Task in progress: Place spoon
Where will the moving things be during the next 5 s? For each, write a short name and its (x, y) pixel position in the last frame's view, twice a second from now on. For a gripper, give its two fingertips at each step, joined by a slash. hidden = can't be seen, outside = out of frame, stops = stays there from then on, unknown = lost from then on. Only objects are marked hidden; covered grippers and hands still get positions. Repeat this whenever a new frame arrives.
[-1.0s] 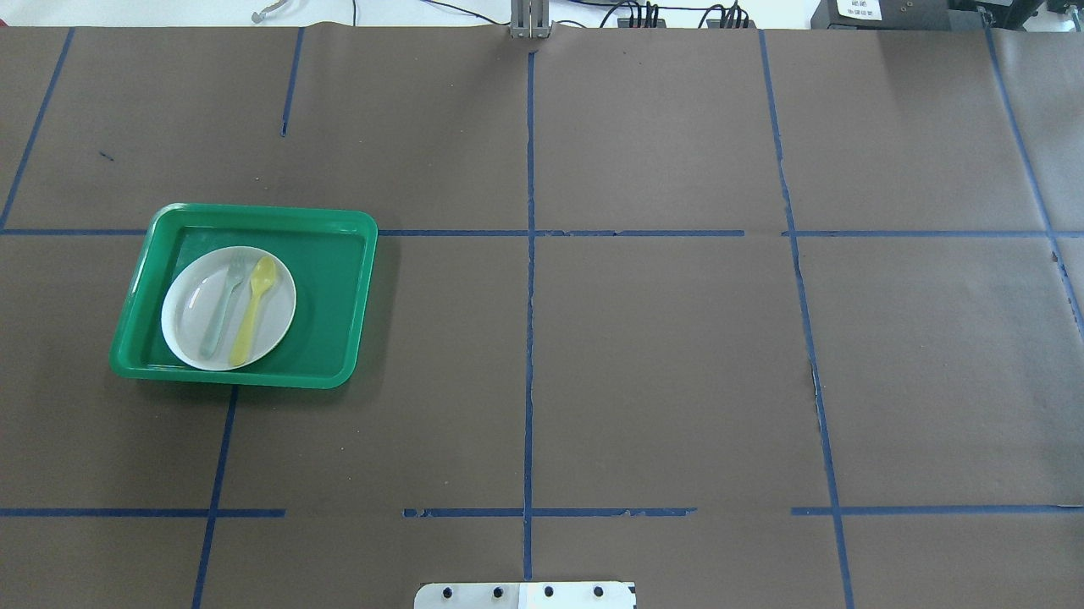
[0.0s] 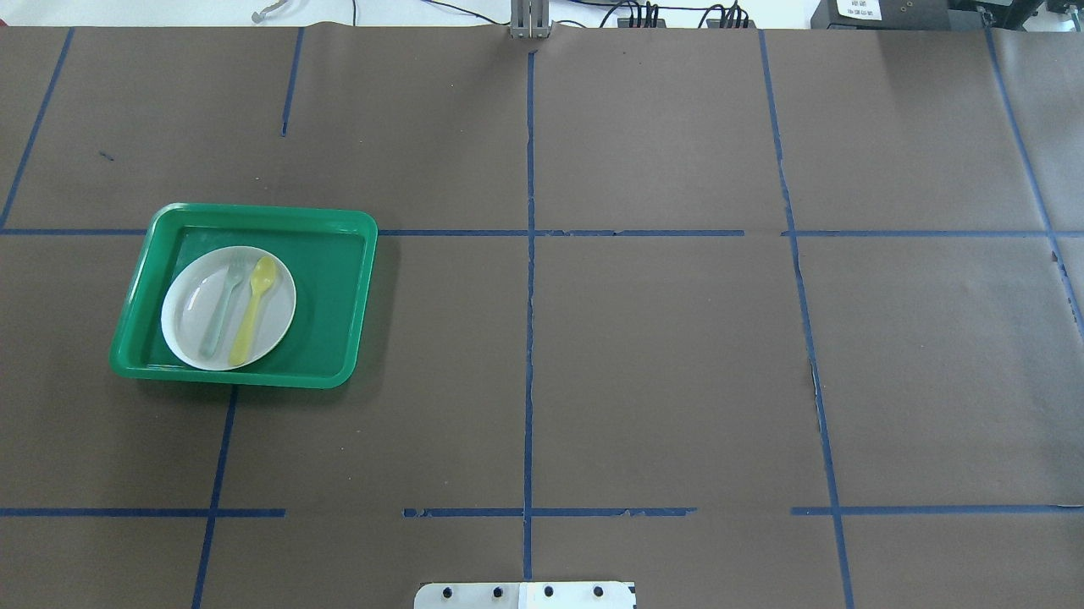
robot's left gripper: outside outside (70, 248)/(130, 250) (162, 281)/(217, 282) (209, 286)/(254, 288) (229, 280)/(271, 283) (229, 286)/(269, 289) (232, 291)/(270, 294) (236, 298)/(271, 301) (244, 300)/(265, 302) (252, 295)/(262, 296)

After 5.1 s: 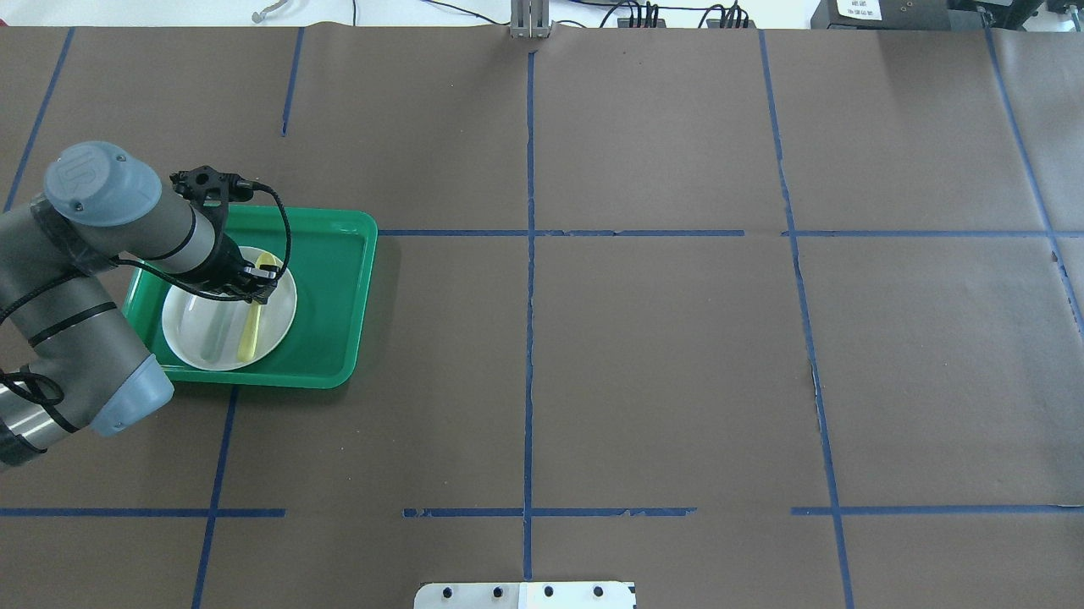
yellow plastic spoon: (256, 306) (284, 304) (313, 302) (323, 302) stops
robot's left gripper: (253, 295)/(262, 295) (274, 291)/(284, 291) (310, 292)/(319, 292) (318, 293)/(327, 294) (300, 290)/(337, 291) (230, 208)/(289, 207) (64, 131)/(129, 139) outside outside outside outside

